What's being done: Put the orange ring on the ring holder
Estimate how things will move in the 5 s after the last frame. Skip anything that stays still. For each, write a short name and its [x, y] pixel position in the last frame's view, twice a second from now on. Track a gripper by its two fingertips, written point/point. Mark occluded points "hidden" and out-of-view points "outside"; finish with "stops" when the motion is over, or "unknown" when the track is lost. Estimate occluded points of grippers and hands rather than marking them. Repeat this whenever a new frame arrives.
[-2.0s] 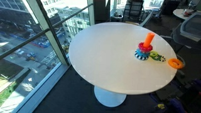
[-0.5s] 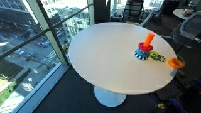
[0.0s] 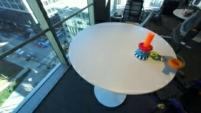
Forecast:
orange ring: [176, 63] [176, 63] [176, 63] [176, 63] [176, 63] [176, 63] [176, 64] [176, 64] [175, 62] [177, 55] [179, 45]
gripper: [186, 42]/[180, 48] [184, 49]/[177, 54] [185, 52]/[178, 57] [185, 54]/[178, 59] [183, 57]/[175, 61] [179, 60]/[172, 65] [178, 63]/[170, 67] [175, 66]/[170, 68] [173, 65]/[171, 65] [175, 57]/[173, 58] [176, 47]/[174, 47]

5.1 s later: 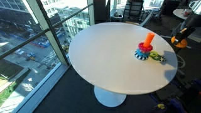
orange ring: [179, 42] [175, 33] [169, 29] [165, 29] [164, 29] [162, 29] [158, 29] [152, 31] [149, 32] [149, 32] [151, 30]
gripper: [176, 44]/[175, 45] [173, 35]/[172, 36] [165, 31]/[164, 32] [162, 31]/[161, 32] [162, 32]/[161, 32] [160, 32]/[159, 32] [155, 31]/[154, 32] [149, 33]/[148, 33] [146, 33]/[145, 34] [147, 34]/[146, 35] [149, 32]/[147, 32]

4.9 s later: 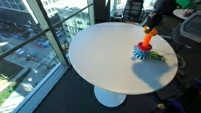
orange ring: [150, 31] [153, 29] [154, 30] [152, 31] [151, 32] [149, 36] [146, 44] stops
gripper: [148, 33]/[147, 33] [151, 31]/[149, 32] [152, 32]/[151, 33] [150, 33]/[149, 33] [149, 34]/[148, 34] [151, 33]/[146, 34] [153, 31]/[145, 33] [162, 27]/[154, 30] [178, 18]/[169, 23] [193, 7]/[183, 12] outside/[195, 2]

